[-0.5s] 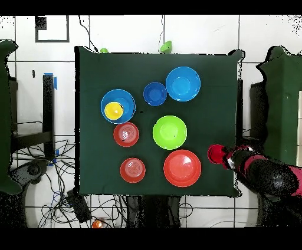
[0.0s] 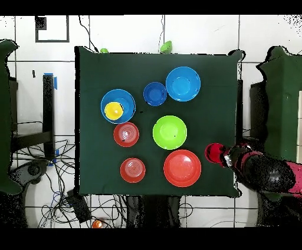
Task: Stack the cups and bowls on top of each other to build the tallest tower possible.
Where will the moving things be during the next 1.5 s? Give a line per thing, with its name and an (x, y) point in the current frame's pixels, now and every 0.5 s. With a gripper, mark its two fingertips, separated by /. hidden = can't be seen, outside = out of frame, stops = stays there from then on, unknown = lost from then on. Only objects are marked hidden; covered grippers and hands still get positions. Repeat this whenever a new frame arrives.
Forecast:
red cup: (215, 153) (197, 148) (181, 142) (167, 139)
gripper: (222, 148)/(222, 148) (205, 143)/(205, 143) (188, 138)/(188, 138) (178, 136)/(178, 136)

